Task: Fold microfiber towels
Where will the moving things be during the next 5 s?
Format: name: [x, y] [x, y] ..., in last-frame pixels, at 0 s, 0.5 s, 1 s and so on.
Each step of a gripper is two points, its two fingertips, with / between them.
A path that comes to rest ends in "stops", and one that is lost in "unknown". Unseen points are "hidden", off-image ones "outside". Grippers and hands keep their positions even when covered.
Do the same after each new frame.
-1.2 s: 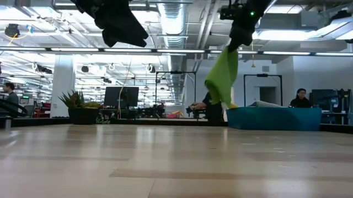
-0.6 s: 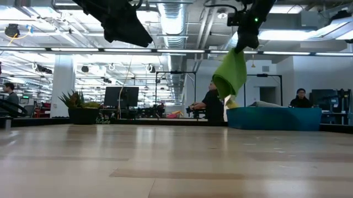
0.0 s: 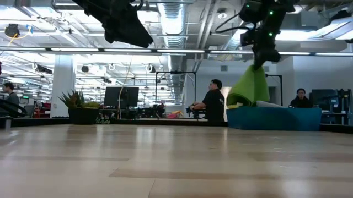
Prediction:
green microfiber towel: [249, 90] [260, 93] [265, 98] [266, 97] [272, 101] [275, 102] stops
robot's left gripper: [149, 46]/[152, 42] [149, 47]/[152, 44] [149, 47]/[152, 44] [149, 48]/[152, 45] [149, 48]/[152, 45] [139, 39]/[140, 39] [111, 16]/[111, 16] [96, 24]/[96, 24] [88, 35]/[88, 35] [89, 55]/[89, 55] [89, 56]/[89, 56]
robot's right gripper: [254, 69]/[254, 69] [274, 76]/[274, 76] [282, 87]/[281, 86] [287, 84]/[283, 79] [297, 79]/[291, 73] [275, 38]/[275, 39] outside outside [292, 17]/[291, 17] [283, 50]/[283, 50] [282, 51]/[281, 53]

